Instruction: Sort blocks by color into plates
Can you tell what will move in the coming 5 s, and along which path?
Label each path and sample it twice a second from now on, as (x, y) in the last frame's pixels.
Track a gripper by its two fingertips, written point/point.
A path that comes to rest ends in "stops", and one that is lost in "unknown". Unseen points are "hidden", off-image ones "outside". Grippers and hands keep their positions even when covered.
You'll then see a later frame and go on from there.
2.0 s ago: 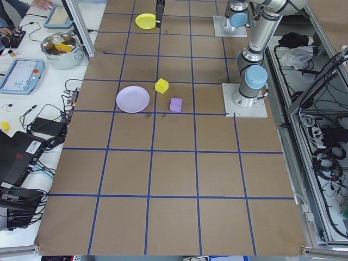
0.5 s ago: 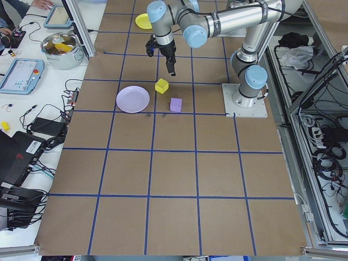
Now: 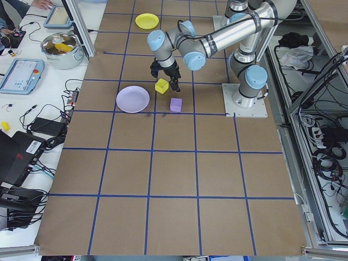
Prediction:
purple block: (176, 105) (176, 105) (176, 105) (176, 105) (173, 104) (164, 102) (155, 99) (140, 96) (131, 97) (128, 102) (127, 101)
left gripper: (178, 92)/(175, 89) (177, 98)/(174, 94) (176, 105)/(174, 100) (176, 109)/(174, 104) (174, 106)/(172, 102) (165, 103)/(163, 100) (156, 100)/(153, 97) (140, 96)/(138, 93) (132, 97)/(130, 94) (130, 101)/(127, 97) (134, 92)/(131, 89)

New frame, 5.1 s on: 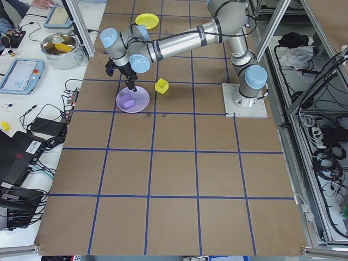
yellow block: (162, 86) (162, 86) (162, 86) (162, 86) (161, 86) (161, 87) (163, 78) (168, 63) (172, 47) (170, 46) (168, 47)
left gripper: (135, 91)/(131, 88) (143, 86)/(139, 82) (148, 86)/(144, 81) (153, 87)/(149, 83) (156, 89)/(153, 84) (156, 89)/(153, 85) (159, 81)/(157, 76) (164, 65)/(163, 61) (170, 50)/(169, 46) (169, 48)/(168, 44) (167, 48)/(166, 44)

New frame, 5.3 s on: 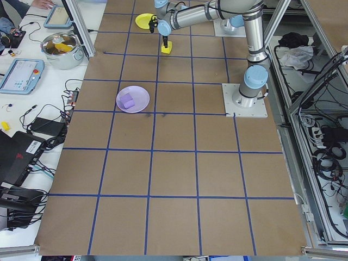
yellow block: (166, 47) (166, 47) (166, 47) (166, 47) (166, 47) (166, 47) (166, 47) (166, 47) (165, 47) (159, 41) (148, 24)
left gripper: (166, 48)/(165, 44) (159, 53)/(158, 50) (154, 56)/(153, 53) (153, 51)/(153, 48) (152, 45)/(152, 43) (151, 43)/(151, 40) stops
right gripper: outside outside outside outside (160, 39)/(159, 35) (161, 41)/(160, 37) (162, 45)/(161, 41) (163, 50)/(162, 46) (161, 50)/(160, 46) (156, 43)/(155, 39) (145, 25)/(145, 22)

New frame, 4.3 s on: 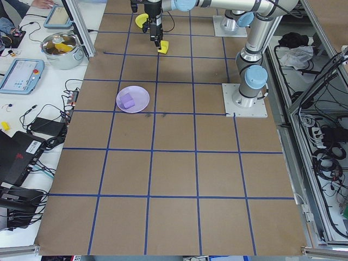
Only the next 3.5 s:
yellow block: (163, 47) (152, 30) (144, 18) (145, 19) stops
right gripper: (160, 49)/(159, 46) (149, 32)/(149, 28) (141, 19)/(142, 15) (143, 19)/(144, 16) (145, 20)/(145, 16) outside outside outside

